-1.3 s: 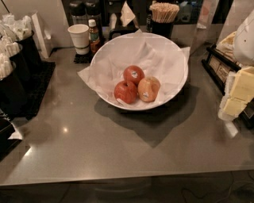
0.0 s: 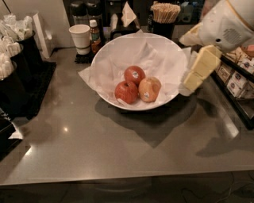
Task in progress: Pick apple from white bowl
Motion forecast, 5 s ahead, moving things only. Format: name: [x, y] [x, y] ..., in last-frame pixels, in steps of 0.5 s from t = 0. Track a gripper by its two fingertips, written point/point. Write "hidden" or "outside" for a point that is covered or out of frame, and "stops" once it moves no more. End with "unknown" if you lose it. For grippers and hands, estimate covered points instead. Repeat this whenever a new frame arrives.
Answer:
robot gripper with yellow fingers: [184, 92]/[181, 40] [174, 90]/[175, 43] [164, 87]/[170, 46] [155, 86]/[165, 50] [151, 87]/[160, 53] [143, 88]/[151, 58] [139, 92]/[147, 65] [137, 98]/[145, 72] [135, 102]/[142, 79] [135, 100]/[141, 81] [140, 93]/[144, 76]

